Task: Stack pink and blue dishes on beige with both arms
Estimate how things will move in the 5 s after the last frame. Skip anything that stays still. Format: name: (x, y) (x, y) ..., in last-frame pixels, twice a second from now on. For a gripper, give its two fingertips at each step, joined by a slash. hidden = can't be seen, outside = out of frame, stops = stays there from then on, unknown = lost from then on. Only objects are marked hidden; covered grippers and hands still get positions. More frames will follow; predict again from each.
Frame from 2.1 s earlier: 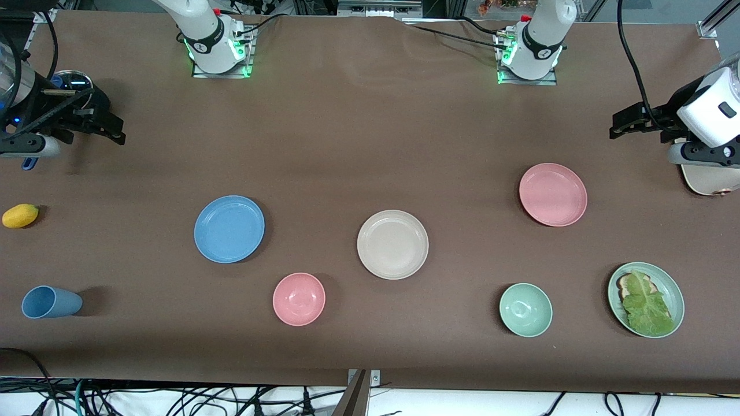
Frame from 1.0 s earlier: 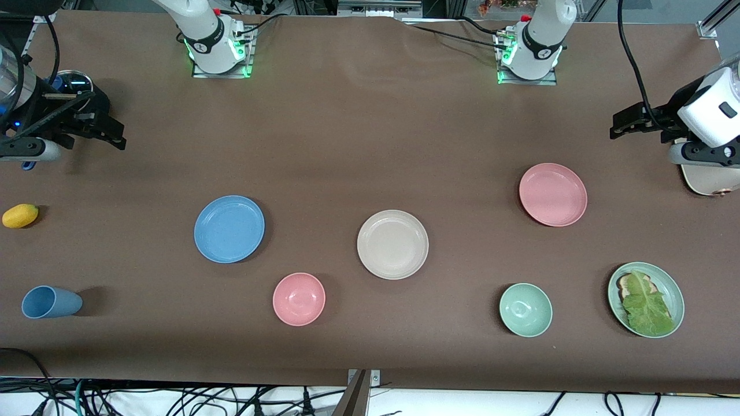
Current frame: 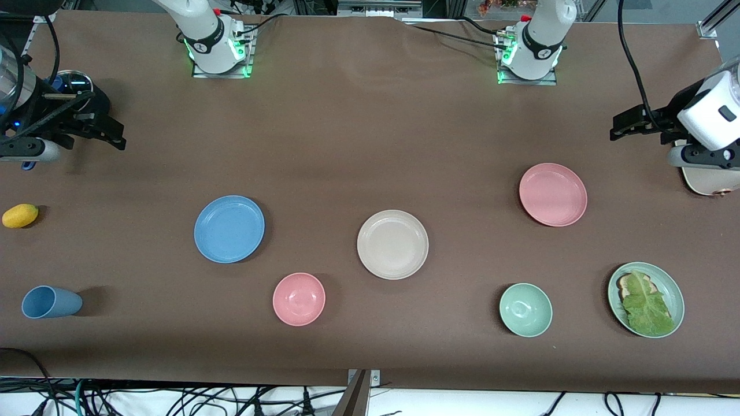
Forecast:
robot's left gripper: (613, 135)/(659, 139) (597, 158)/(639, 161) (575, 188)/(614, 190) (567, 207)/(603, 209) (582, 212)/(617, 215) (590, 207)/(620, 212) (583, 201)/(610, 207) (574, 196)/(599, 203) (572, 196)/(597, 203) stops

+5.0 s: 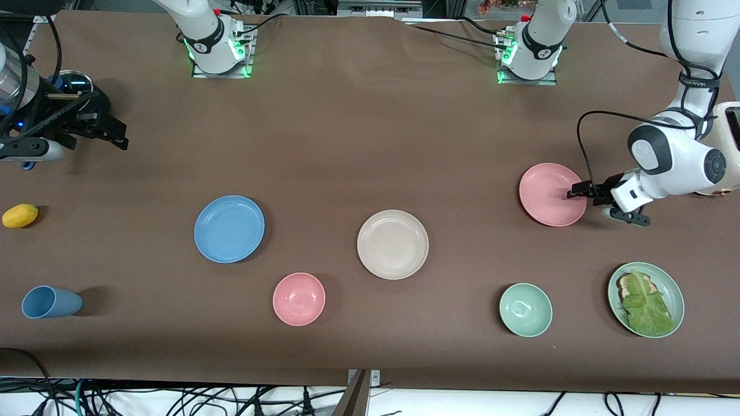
pink plate: (553, 194) (553, 194) (553, 194) (551, 194) (548, 193) (548, 194) (549, 196) (552, 202) (537, 214) (497, 220) (459, 222)
robot's left gripper: (569, 196)/(593, 202) (569, 196)/(593, 203) (569, 196)/(593, 202) (568, 196)/(592, 202) (571, 198)/(583, 201) (575, 198)/(577, 198) (577, 200)/(578, 201) (584, 208)/(585, 208) (573, 216)/(575, 217) (533, 217)/(535, 217) (493, 213)/(495, 213)

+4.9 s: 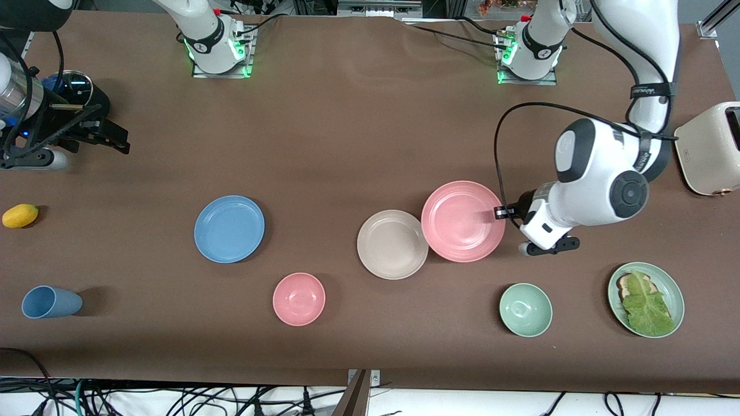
pink plate: (464, 221) (431, 227) (410, 234) (401, 239) (397, 241) stops
robot's left gripper: (498, 213)/(500, 213) (463, 214)/(465, 214) (440, 222)/(441, 221) (428, 225)/(429, 224) (422, 228)/(424, 228) (422, 230)/(425, 229) (413, 236)/(432, 229) (420, 238)/(448, 230) (456, 236)/(489, 232) (501, 233)/(534, 234) (542, 226)/(577, 232)
robot's right gripper: (79, 148)/(125, 150) (79, 148)/(126, 150) (79, 148)/(125, 149) (79, 148)/(125, 149) (79, 148)/(125, 149) (79, 148)/(125, 149) (79, 148)/(125, 149) (78, 151)/(124, 152) (77, 160)/(124, 160) (90, 170)/(135, 171) (114, 198)/(156, 198)

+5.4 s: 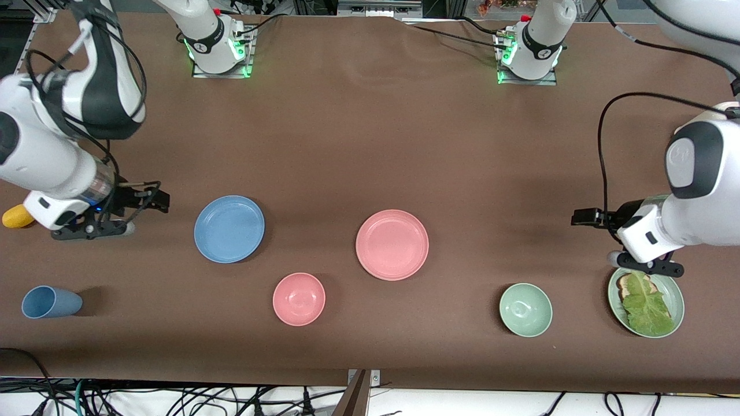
blue plate: (229, 229) (229, 229) (229, 229) (230, 229) (232, 231) (234, 232) (288, 229) (358, 233) (380, 236) (388, 237) (393, 241)
robot's left gripper: (573, 220)/(610, 228) (591, 194)/(632, 201) (613, 175)/(660, 182) (615, 157)/(661, 163) (625, 143)/(675, 150) (633, 145)/(683, 146) (641, 137)/(692, 137) (641, 135)/(692, 138) (636, 135)/(687, 138) stops
robot's right gripper: (123, 212)/(163, 208) (162, 229)/(195, 226) (178, 233)/(207, 230) (190, 233)/(204, 232) (197, 233)/(199, 233) (193, 236)/(195, 236) (231, 231)/(233, 231) (324, 228)/(326, 228) (358, 224)/(359, 225) (356, 226)/(357, 227) (358, 232)/(359, 232)

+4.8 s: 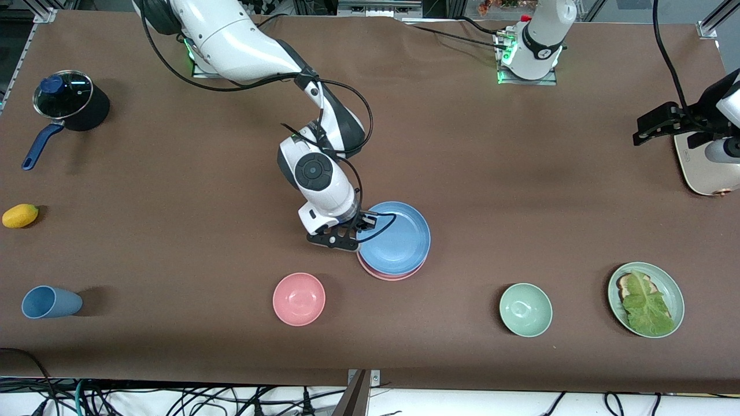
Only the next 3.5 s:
robot's right gripper: (357, 229)/(358, 230) (358, 235)/(360, 235) (353, 235)/(362, 237) (331, 235)/(350, 238) (258, 230)/(294, 233) (173, 195)/(215, 195) (108, 160)/(152, 157) (74, 131)/(121, 128)

